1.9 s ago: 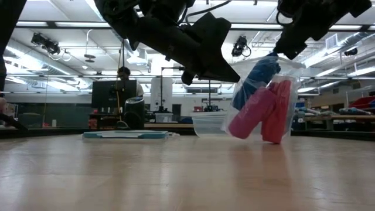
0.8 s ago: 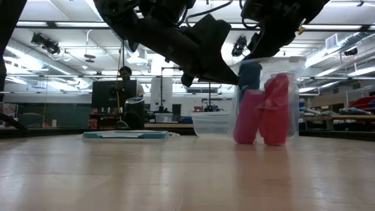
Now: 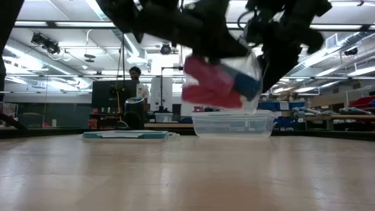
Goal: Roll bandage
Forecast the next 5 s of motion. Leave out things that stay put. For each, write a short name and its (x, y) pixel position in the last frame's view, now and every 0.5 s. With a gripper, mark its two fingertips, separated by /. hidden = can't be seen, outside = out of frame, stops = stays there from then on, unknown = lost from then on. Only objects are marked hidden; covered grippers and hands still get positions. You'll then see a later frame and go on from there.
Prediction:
clear zip bag: (223, 82) (227, 73) (237, 66) (259, 61) (292, 33) (292, 34) (295, 36) (292, 36) (288, 36) (311, 41) (340, 46)
blue bandage roll: (236, 80) (242, 64) (250, 47) (264, 39) (285, 11) (297, 9) (297, 9) (295, 9) (293, 10) (305, 21) (319, 34)
pink bandage roll: (209, 74) (213, 70) (223, 69) (240, 67) (280, 31) (272, 34) (279, 37) (279, 36) (275, 34) (304, 42) (341, 52)
red bandage roll: (212, 96) (219, 89) (231, 83) (256, 83) (304, 54) (296, 55) (305, 54) (302, 55) (293, 57) (320, 57) (356, 56)
robot's left gripper: (253, 53)/(253, 53) (255, 48)/(255, 48) (259, 32)/(259, 32) (268, 19)/(268, 19) outside outside outside outside outside (294, 9)/(294, 9) (305, 26)/(305, 26)
robot's right gripper: (262, 89)/(260, 90) (265, 73)/(264, 74) (258, 37)/(257, 39) (280, 23)/(276, 27) (302, 1)/(293, 13) outside outside (336, 2)/(328, 13) (322, 26)/(319, 29) outside (351, 6)/(351, 6)

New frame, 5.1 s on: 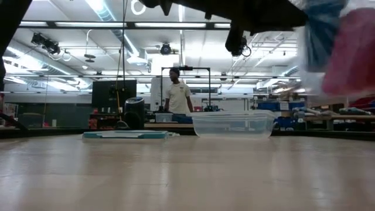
clear zip bag: (346, 47) (336, 51) (327, 56) (320, 59) (325, 58) (326, 61) (308, 84) (311, 89) (319, 89) (318, 80) (312, 66)
blue bandage roll: (322, 36) (319, 37) (316, 38) (314, 38) (319, 37) (321, 40) (311, 59) (314, 64) (320, 65) (320, 57) (317, 43)
pink bandage roll: (349, 54) (340, 61) (331, 67) (324, 73) (328, 72) (325, 75) (296, 91) (300, 97) (311, 100) (308, 91) (297, 75)
red bandage roll: (363, 56) (355, 62) (346, 69) (340, 74) (347, 75) (348, 82) (320, 109) (323, 113) (334, 112) (330, 103) (316, 90)
robot's left gripper: (308, 20)/(308, 19) (308, 21)/(308, 21) (303, 28)/(303, 28) (302, 31)/(302, 31) (301, 29)/(301, 29) (301, 31)/(301, 31) (292, 48)/(292, 48) (310, 17)/(310, 17) (307, 51)/(307, 51) (306, 54)/(306, 54) (306, 51)/(306, 51)
robot's right gripper: (338, 17)/(338, 17) outside (334, 23)/(334, 23) (343, 16)/(343, 16) (359, 24)/(359, 24) (360, 22)/(359, 24) (340, 8)/(332, 17) outside outside/(347, 7) (351, 36)/(346, 40) (319, 62)/(317, 63)

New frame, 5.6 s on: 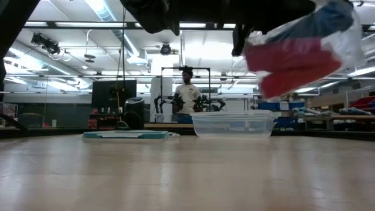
clear zip bag: (305, 48) (322, 69) (324, 84) (326, 81) (328, 80) (336, 80) (368, 76) (354, 70) (325, 72) (303, 74) (308, 71)
blue bandage roll: (313, 26) (329, 41) (332, 55) (334, 53) (335, 52) (339, 53) (363, 56) (346, 56) (320, 56) (298, 60) (303, 54)
pink bandage roll: (284, 55) (308, 77) (313, 94) (313, 91) (315, 91) (326, 91) (372, 103) (354, 97) (325, 91) (302, 91) (308, 87)
red bandage roll: (300, 75) (334, 95) (340, 111) (340, 109) (344, 109) (356, 110) hidden (373, 97) (345, 92) (321, 88) (327, 87)
robot's left gripper: (319, 2)/(319, 2) (318, 29)/(318, 29) (316, 39)/(316, 39) (320, 34)/(320, 34) (319, 34)/(319, 34) (325, 30)/(325, 30) (317, 24)/(339, 4) outside outside (321, 15)/outside (321, 12)/(338, 10)
robot's right gripper: (339, 6)/(338, 8) (329, 15)/(328, 17) (357, 18)/(355, 20) outside/(373, 50) (370, 56)/(360, 63) outside outside (368, 35)/(368, 35) (333, 40)/(333, 41) (316, 40)/(316, 41) (322, 37)/(322, 37)

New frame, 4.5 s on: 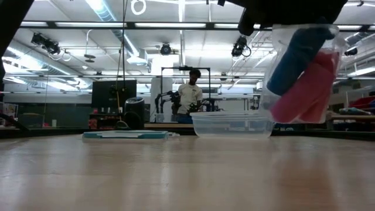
clear zip bag: (303, 74) (308, 71) (312, 70) (310, 68) (309, 66) (313, 62) (319, 66) (307, 87) (298, 90) (288, 92) (292, 92)
blue bandage roll: (298, 60) (303, 54) (302, 54) (304, 51) (305, 48) (306, 47) (309, 47) (299, 67) (290, 72) (281, 77) (285, 76)
pink bandage roll: (302, 91) (308, 87) (313, 85) (311, 83) (310, 81) (313, 80) (320, 80) (304, 101) (293, 106) (281, 112) (287, 110)
red bandage roll: (321, 88) (327, 87) (335, 83) (331, 82) (328, 80) (333, 76) (343, 83) (330, 108) (317, 108) (304, 109) (311, 111)
robot's left gripper: (321, 15)/outside (321, 12)/(338, 10) (312, 16)/(320, 27) (313, 8)/(312, 25) (313, 10)/(311, 21) (310, 16)/(310, 16) (313, 7)/(313, 7) (300, 33)/(300, 33) (302, 33)/(302, 33) (296, 37)/(296, 37) (297, 31)/(297, 31)
robot's right gripper: (316, 40)/(316, 41) (322, 37)/(322, 37) (323, 32)/(322, 32) (324, 31)/(323, 31) (322, 25)/(322, 25) (326, 20)/(325, 21) (321, 17)/(318, 22) (318, 28)/(315, 34) (323, 30)/(318, 36) (295, 44)/(292, 48) (295, 39)/(293, 41)

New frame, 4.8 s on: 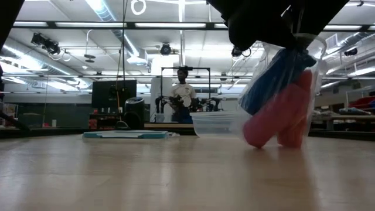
clear zip bag: (282, 94) (308, 89) (313, 86) (313, 88) (313, 88) (306, 91) (303, 92) (295, 89) (291, 87) (280, 84) (272, 79)
blue bandage roll: (275, 80) (298, 71) (316, 61) (312, 63) (313, 64) (293, 73) (286, 77) (290, 70) (293, 65) (285, 63) (279, 61)
pink bandage roll: (274, 115) (307, 102) (303, 95) (303, 97) (303, 98) (290, 110) (282, 111) (276, 100) (274, 95) (256, 87) (240, 80)
red bandage roll: (296, 109) (334, 113) (340, 108) (342, 109) (343, 109) (330, 112) (325, 110) (313, 112) (308, 113) (288, 108) (270, 102)
robot's left gripper: (295, 39)/(295, 39) (303, 25)/(303, 25) (299, 29)/(299, 29) (296, 34)/(296, 34) (295, 35)/(295, 35) (293, 37)/(293, 37) (293, 35)/(293, 35) (295, 27)/(295, 27) (292, 31)/(292, 31) stops
robot's right gripper: (292, 53)/(290, 56) (295, 44)/(293, 45) (307, 49)/(307, 50) (338, 43)/(338, 44) (328, 33)/(327, 33) (303, 47)/(303, 47) (296, 59)/(296, 59) (306, 54)/(306, 54) (322, 46)/(321, 47) (295, 62)/(295, 62) (306, 45)/(306, 45)

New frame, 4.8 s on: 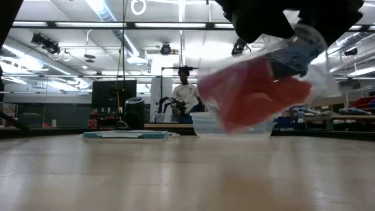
clear zip bag: (268, 80) (278, 78) (287, 75) (296, 71) (304, 63) (304, 66) (299, 67) (303, 67) (304, 66) (296, 65) (304, 67)
blue bandage roll: (277, 62) (283, 58) (290, 55) (300, 48) (315, 33) (306, 40) (300, 46) (302, 46) (302, 44) (300, 42) (305, 42)
pink bandage roll: (236, 79) (246, 81) (256, 83) (267, 82) (278, 73) (280, 77) (280, 81) (283, 81) (282, 79) (273, 73) (279, 76)
red bandage roll: (265, 104) (279, 101) (292, 97) (307, 92) (320, 80) (321, 83) (316, 87) (321, 85) (321, 84) (310, 86) (320, 86)
robot's left gripper: (291, 33)/(291, 33) (294, 30)/(294, 30) (291, 29)/(291, 29) (297, 13)/(297, 13) (298, 8)/(298, 8) (297, 11)/(297, 11) (296, 11)/(296, 11) (297, 11)/(297, 11) (297, 10)/(297, 10) (297, 8)/(297, 8) (307, 9)/(307, 9)
robot's right gripper: (304, 63)/(304, 63) (294, 50)/(294, 50) (287, 48)/(287, 48) (328, 39)/(328, 39) (356, 17)/(355, 17) (368, 13)/(361, 18) outside/(357, 11) (361, 7)/(347, 17) (356, 18)/(343, 25) (349, 33)/(343, 35) (360, 32)/(360, 32)

